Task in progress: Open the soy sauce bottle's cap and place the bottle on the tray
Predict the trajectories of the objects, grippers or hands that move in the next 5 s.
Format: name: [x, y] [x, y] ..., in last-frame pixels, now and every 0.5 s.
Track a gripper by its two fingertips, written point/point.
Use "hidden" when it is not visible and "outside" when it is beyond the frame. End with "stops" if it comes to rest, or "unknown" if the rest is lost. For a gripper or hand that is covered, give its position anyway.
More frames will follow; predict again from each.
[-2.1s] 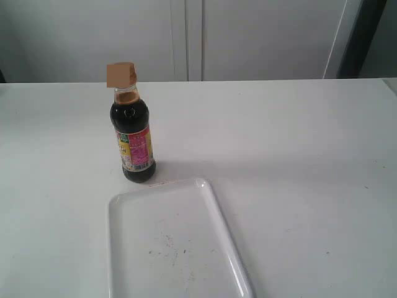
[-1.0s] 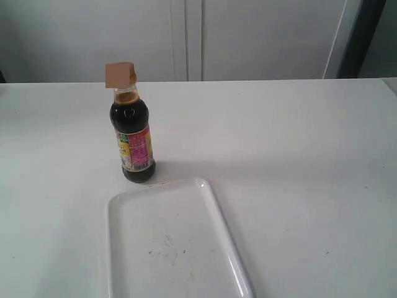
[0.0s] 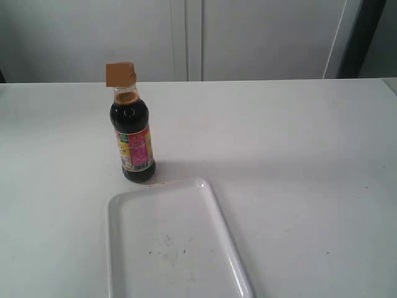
robot's left gripper: outside [35, 32]/[37, 32] [78, 24]/[101, 33] [99, 31]/[139, 45] [115, 54]/[151, 63] [120, 70]/[155, 81] [127, 95]/[159, 106] [131, 116]/[161, 129] [139, 118]/[160, 129] [141, 118]/[161, 132] [142, 118]/[162, 133]

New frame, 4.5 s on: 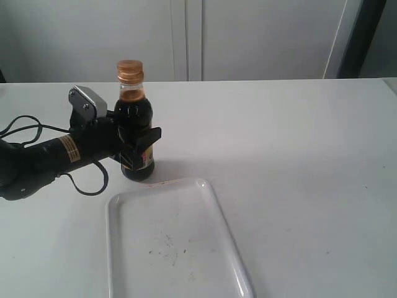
robot's right gripper: outside outside outside outside outside [336, 79]/[336, 79] [254, 106]/[254, 106] [196, 119]/[196, 119] [164, 117]/[164, 117] [129, 94]/[129, 94] [123, 78]/[123, 78]

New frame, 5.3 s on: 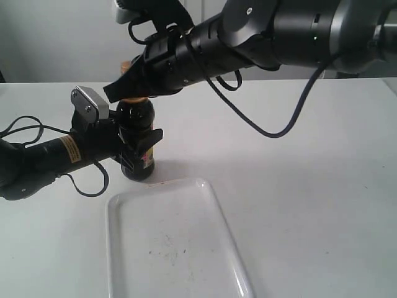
soy sauce bottle with orange flip cap: [136, 127] [136, 127] [136, 126] [136, 124] [136, 124] [136, 124] [136, 124] [120, 107] [132, 111] [156, 136] [170, 160]
robot's left gripper: [142, 118]/[162, 133] [142, 117]/[162, 133] [141, 117]/[161, 132] [142, 117]/[162, 133] [142, 117]/[162, 133] [142, 117]/[162, 133] [142, 117]/[162, 133] [127, 98]/[150, 116] [139, 102]/[162, 122] [171, 128]/[194, 154] [176, 157]/[198, 187]
robot's right gripper: [123, 86]/[123, 86] [122, 83]/[122, 83] [123, 75]/[123, 75] [139, 21]/[140, 21] [130, 39]/[130, 39] [156, 77]/[156, 77] [248, 98]/[248, 98] [288, 113]/[288, 113] [310, 117]/[310, 117] [312, 130]/[312, 130] [313, 131]/[313, 131]

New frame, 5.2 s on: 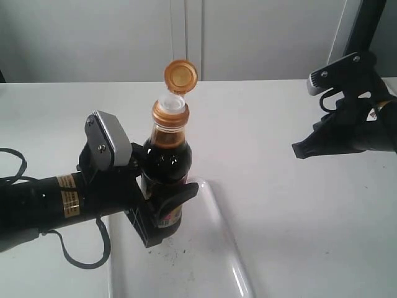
soy sauce bottle with orange flip cap: [167, 166] [172, 168] [174, 180] [175, 186] [158, 195] [148, 193] [139, 190] [133, 188] [133, 189] [131, 190] [129, 192]
robot's left gripper: [176, 157]/[198, 187] [181, 158]/[203, 191] [179, 169]/[201, 200] [181, 174]/[202, 207] [165, 182]/[187, 214] [152, 174]/[181, 203] [133, 152]/[172, 184] [131, 138]/[171, 169] [127, 113]/[170, 143] [123, 100]/[173, 131] [112, 77]/[164, 105]

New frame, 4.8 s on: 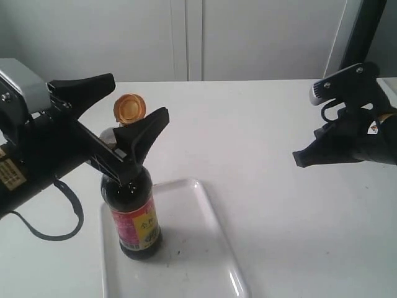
robot's left gripper: [114, 81]/[165, 110] [109, 57]/[161, 83] [118, 12]/[169, 31] [134, 41]/[136, 43] [101, 46]/[103, 47] [20, 85]/[23, 86] outside outside outside outside outside
robot's right gripper: [314, 137]/[314, 137] [314, 136]/[314, 136] [314, 134]/[314, 134] [312, 124]/[312, 124] [314, 111]/[314, 111] [353, 127]/[353, 127] outside outside outside outside outside

